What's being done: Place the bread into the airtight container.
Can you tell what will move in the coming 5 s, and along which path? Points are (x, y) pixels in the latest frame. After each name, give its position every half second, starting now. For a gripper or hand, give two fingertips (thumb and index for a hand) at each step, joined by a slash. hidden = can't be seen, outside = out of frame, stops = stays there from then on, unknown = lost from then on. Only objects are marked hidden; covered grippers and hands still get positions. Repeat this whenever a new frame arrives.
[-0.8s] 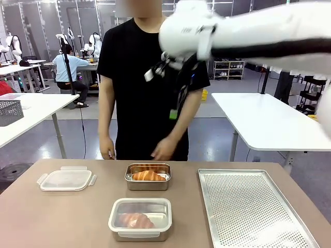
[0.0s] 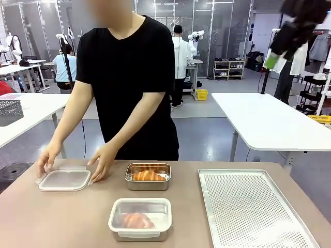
clear plastic lid with white clips: (65, 179) (98, 168) (132, 157) (151, 154) (150, 163) (148, 170) stops
human hand on the left: (50, 167)/(42, 175) (80, 161)/(75, 168) (111, 155)/(107, 161) (128, 155)/(126, 160) (126, 164)/(123, 167) (126, 169)/(122, 173) (136, 164)/(127, 171) (144, 160)/(137, 174) (142, 163)/(134, 182) (129, 157)/(125, 169) (121, 148)/(122, 155)
human hand on the right: (88, 164)/(92, 180) (121, 155)/(122, 169) (154, 147)/(153, 158) (173, 147)/(172, 156) (171, 160)/(173, 167) (166, 169)/(172, 175) (155, 161)/(161, 168) (150, 159)/(156, 173) (157, 171)/(157, 183) (177, 165)/(177, 174) (190, 151)/(195, 160)
robot's right gripper: (289, 59)/(271, 66) outside/(311, 56) outside/(326, 65) outside stops

